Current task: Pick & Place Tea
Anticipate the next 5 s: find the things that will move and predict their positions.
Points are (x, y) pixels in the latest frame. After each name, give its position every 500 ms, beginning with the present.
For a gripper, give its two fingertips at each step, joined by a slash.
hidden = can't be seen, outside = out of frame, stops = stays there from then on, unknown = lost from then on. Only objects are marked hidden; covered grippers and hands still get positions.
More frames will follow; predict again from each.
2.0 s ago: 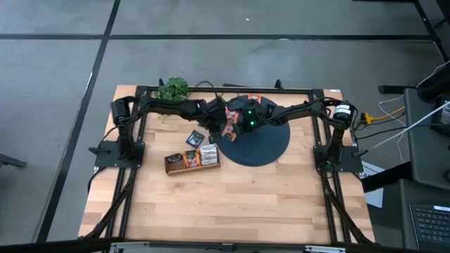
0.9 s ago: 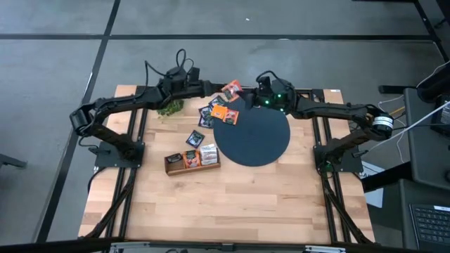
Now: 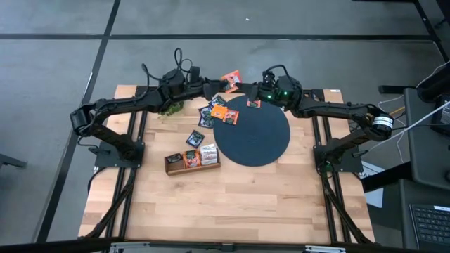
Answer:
orange tea packet: (232, 81) (231, 81) (233, 83) (218, 109) (197, 154) (187, 163) (189, 160) (190, 160) stops
robot's left gripper: (225, 81)/(227, 83) (227, 83)/(228, 84) (228, 86)/(228, 86) (212, 109)/(212, 109) (192, 149)/(192, 149) (183, 161)/(183, 161) (188, 156)/(188, 156) (189, 154)/(189, 154) (192, 158)/(192, 158) (192, 156)/(192, 158) (190, 149)/(190, 154)
robot's right gripper: (236, 83)/(236, 83) (235, 83)/(235, 83) (233, 92)/(233, 91) (242, 121)/(243, 118) (247, 125)/(248, 122) stops

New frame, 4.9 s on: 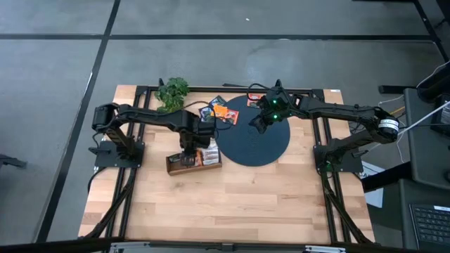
dark blue tea packet: hidden (195, 139) (195, 139) (195, 139) (195, 139) (195, 139) (195, 139) (195, 140) (195, 140) (194, 138) (193, 130)
robot's left gripper: (191, 153)/(191, 158) (202, 121)/(204, 126) (202, 116)/(204, 120) (200, 127)/(202, 130) (195, 129)/(197, 133) (195, 128)/(196, 132) (194, 129)/(195, 133) (195, 132)/(196, 137) (194, 135)/(194, 135) (195, 131)/(195, 131) (192, 124)/(192, 124)

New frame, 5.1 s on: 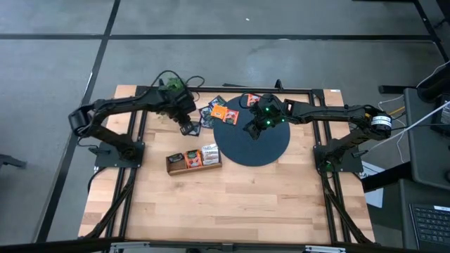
dark blue tea packet: (193, 129) (189, 131) (183, 144) (177, 157) (178, 160) stops
robot's left gripper: (191, 123)/(191, 123) (185, 126)/(185, 126) (177, 136)/(177, 136) (170, 152)/(170, 152) (171, 157)/(171, 157) (171, 156)/(171, 156) (166, 153)/(166, 153) (168, 155)/(168, 155) (170, 155)/(173, 158) (189, 140)/(191, 143) (217, 120)/(218, 123)

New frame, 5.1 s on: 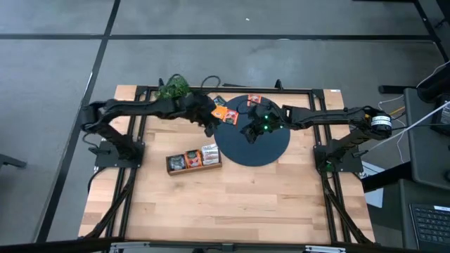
dark blue tea packet: hidden (206, 121) (206, 121) (206, 121) (207, 120) (207, 118) (205, 111) (206, 104) (210, 98) (218, 97) (221, 96)
robot's left gripper: (219, 121)/(220, 123) (210, 115)/(212, 118) (202, 123)/(204, 125) (197, 119)/(203, 123) (200, 122)/(207, 125) (199, 124)/(202, 126) (197, 124)/(198, 125) (193, 113)/(193, 114) (202, 103)/(203, 103) (215, 102)/(216, 103) (219, 100)/(219, 100)
robot's right gripper: (240, 132)/(243, 129) (240, 133)/(243, 130) (240, 132)/(243, 129) (240, 132)/(243, 129) (239, 132)/(242, 129) (239, 132)/(241, 129) (238, 133)/(241, 130) (232, 132)/(235, 129) (227, 121)/(229, 118) (227, 112)/(229, 110) (228, 105)/(230, 102)

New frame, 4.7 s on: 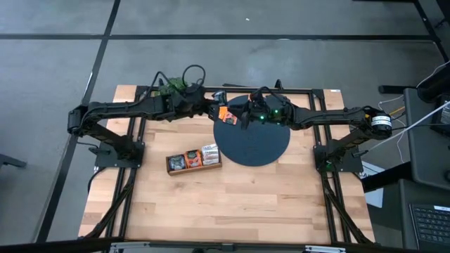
dark blue tea packet: (219, 97) (223, 96) (225, 97) (226, 101) (224, 111) (222, 119) (222, 121) (221, 122) (218, 122) (215, 121) (212, 118)
robot's left gripper: (218, 101)/(218, 101) (221, 99)/(221, 99) (225, 102)/(226, 102) (225, 105)/(226, 105) (215, 109)/(217, 113) (211, 112)/(212, 117) (216, 108)/(217, 112) (222, 112)/(222, 116) (222, 114)/(222, 116) (222, 118)/(222, 118) (206, 112)/(206, 112)
robot's right gripper: (228, 109)/(230, 106) (228, 104)/(230, 101) (230, 99)/(233, 96) (230, 101)/(230, 101) (227, 113)/(227, 113) (227, 117)/(227, 117) (227, 120)/(227, 120) (227, 121)/(227, 121) (227, 121)/(227, 120) (227, 124)/(228, 122) (227, 128)/(227, 123)

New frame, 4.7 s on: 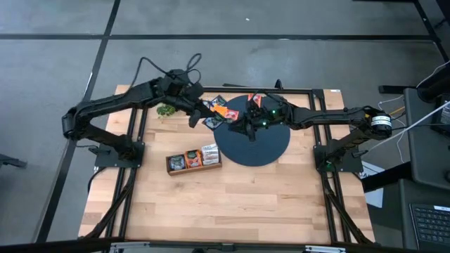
dark blue tea packet: (214, 121) (210, 116) (207, 111) (206, 107) (214, 106) (215, 107) (217, 120) (218, 125) (219, 123) (218, 122) (215, 126)
robot's left gripper: (215, 116)/(215, 116) (204, 116)/(204, 116) (201, 113)/(201, 113) (202, 104)/(202, 104) (208, 104)/(208, 104) (210, 104)/(210, 104) (213, 109)/(211, 112) (213, 116)/(213, 119) (211, 118)/(210, 121) (212, 119)/(212, 122) (211, 122)/(211, 122)
robot's right gripper: (228, 128)/(229, 125) (225, 126)/(225, 121) (218, 123)/(218, 118) (217, 119)/(216, 113) (216, 113)/(216, 108) (216, 114)/(216, 114) (220, 126)/(220, 126) (223, 130)/(223, 130) (222, 128)/(222, 127) stops

